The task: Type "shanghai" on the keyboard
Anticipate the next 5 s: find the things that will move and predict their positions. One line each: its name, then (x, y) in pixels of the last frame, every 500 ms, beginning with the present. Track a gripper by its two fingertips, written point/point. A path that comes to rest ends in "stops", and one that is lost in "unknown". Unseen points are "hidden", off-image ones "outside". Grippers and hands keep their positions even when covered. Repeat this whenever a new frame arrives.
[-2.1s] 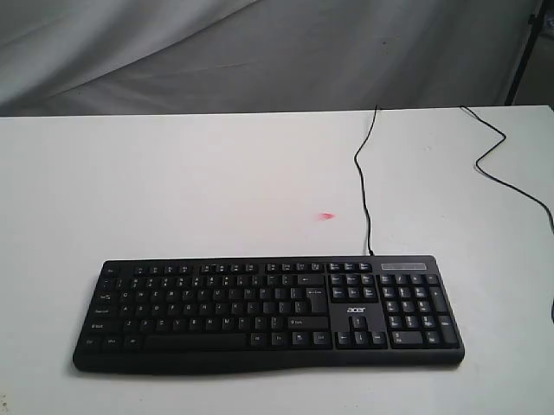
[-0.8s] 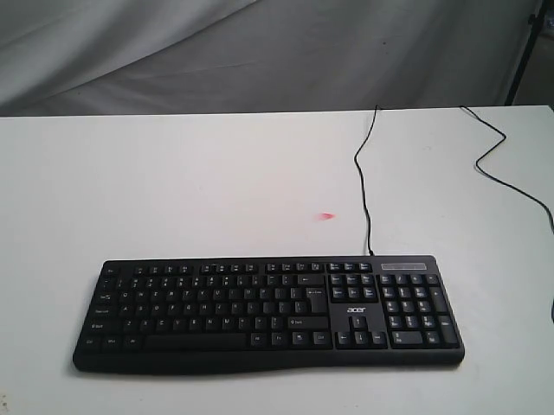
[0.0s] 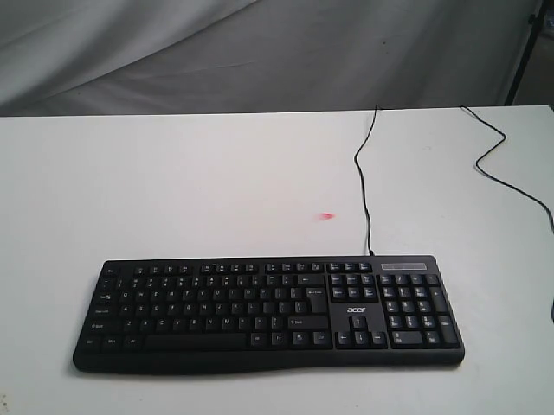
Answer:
robot's right gripper: outside outside outside outside outside outside outside outside (316, 56)/(316, 56) (200, 154)/(200, 154) (77, 185)/(77, 185)

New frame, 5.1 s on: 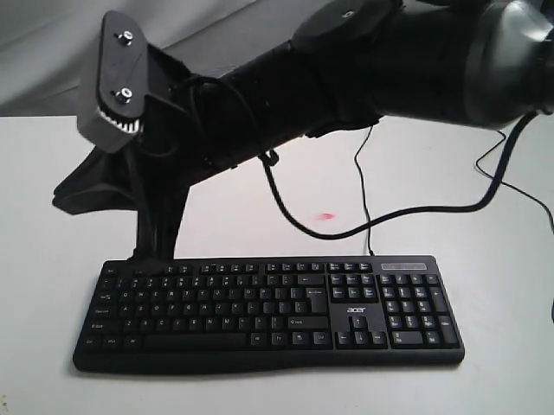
robot's right gripper: (62, 201)/(62, 201) (77, 308)/(77, 308) (100, 307)/(100, 307) (115, 294)/(115, 294) (127, 286)/(127, 286) (124, 293)/(124, 293) (131, 303)/(131, 303) (132, 302)/(132, 302) (133, 304)/(133, 304) stops

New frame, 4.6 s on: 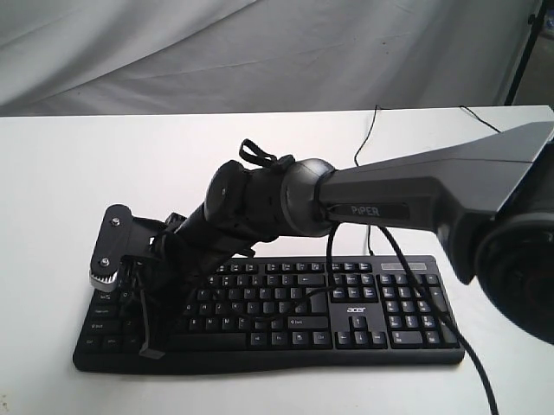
robot's right gripper: (133, 310)/(133, 310) (124, 297)/(124, 297) (125, 302)/(125, 302) (176, 283)/(176, 283) (192, 284)/(192, 284) (196, 293)/(196, 293) (196, 297)/(196, 297) (194, 301)/(194, 301) (197, 310)/(197, 310) (198, 309)/(198, 309) (197, 300)/(197, 300)

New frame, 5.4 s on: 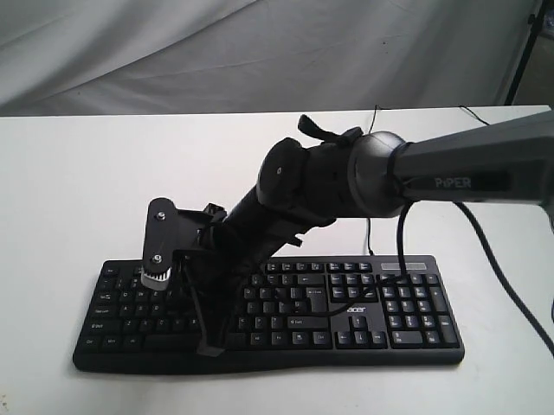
robot's right gripper: (177, 306)/(177, 306) (145, 305)/(145, 305) (101, 295)/(101, 295) (108, 303)/(108, 303) (116, 310)/(116, 310) (117, 308)/(117, 308) (119, 308)/(119, 308) (113, 295)/(113, 295) (116, 298)/(116, 298) (172, 288)/(172, 288) (196, 288)/(196, 288)

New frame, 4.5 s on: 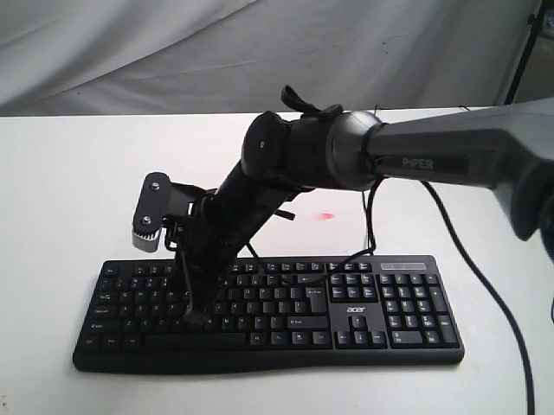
robot's right gripper: (172, 288)/(172, 288) (196, 288)/(196, 288) (204, 316)/(204, 316) (202, 316)/(202, 316) (202, 316)/(202, 316) (202, 317)/(202, 317) (204, 319)/(204, 319) (205, 325)/(205, 325) (201, 316)/(201, 316) (192, 303)/(192, 303) (177, 294)/(177, 294)

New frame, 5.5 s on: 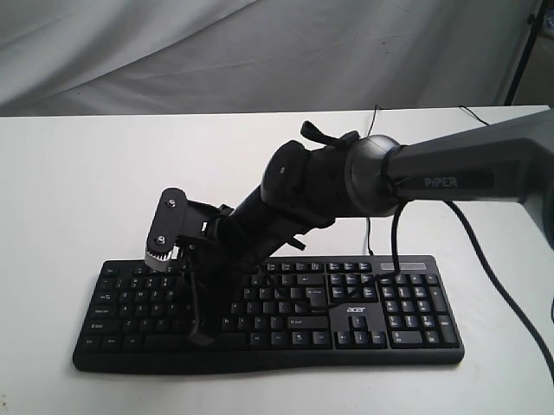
robot's right gripper: (179, 300)/(179, 300) (183, 305)/(183, 305) (185, 310)/(185, 310) (181, 301)/(181, 301) (179, 297)/(179, 297) (184, 298)/(184, 298) (194, 299)/(194, 299) (196, 302)/(196, 302) (196, 303)/(196, 303) (198, 310)/(198, 310) (193, 297)/(193, 297)

